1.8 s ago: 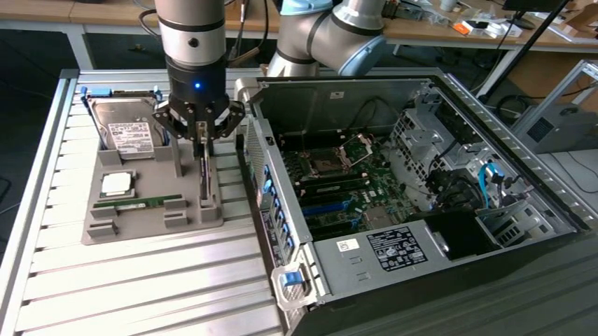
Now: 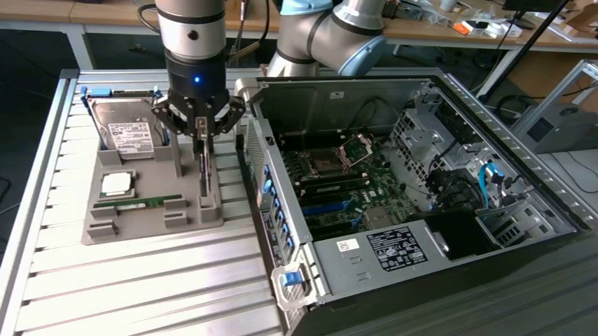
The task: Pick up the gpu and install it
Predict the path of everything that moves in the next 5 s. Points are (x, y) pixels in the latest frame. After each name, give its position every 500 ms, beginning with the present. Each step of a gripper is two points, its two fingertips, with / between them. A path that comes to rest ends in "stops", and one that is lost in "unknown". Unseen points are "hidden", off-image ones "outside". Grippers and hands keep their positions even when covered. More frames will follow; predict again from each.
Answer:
graphics card: (204, 161) (203, 161) (203, 160) (203, 158) (203, 157) (203, 155) (203, 153) (202, 148) (202, 144) (202, 140) (202, 138)
black two-finger gripper: (196, 153)/(210, 152) (196, 153)/(210, 152) (196, 151)/(210, 150) (196, 150)/(210, 149) (196, 148)/(210, 148) (196, 146)/(210, 145) (195, 144)/(210, 143) (195, 140)/(210, 139) (195, 136)/(210, 135) (194, 133)/(209, 132) (194, 131)/(209, 130)

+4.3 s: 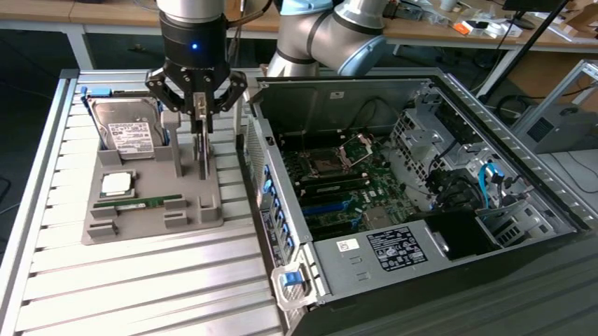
graphics card: (202, 141) (202, 139) (202, 137) (202, 136) (202, 134) (202, 132) (202, 131) (202, 129) (202, 127) stops
black two-finger gripper: (194, 133)/(209, 133) (194, 132)/(209, 131) (194, 130)/(209, 129) (194, 128)/(209, 127) (194, 126)/(209, 125) (194, 125)/(209, 124) (194, 124)/(209, 123) (193, 123)/(209, 122) (193, 121)/(209, 120) stops

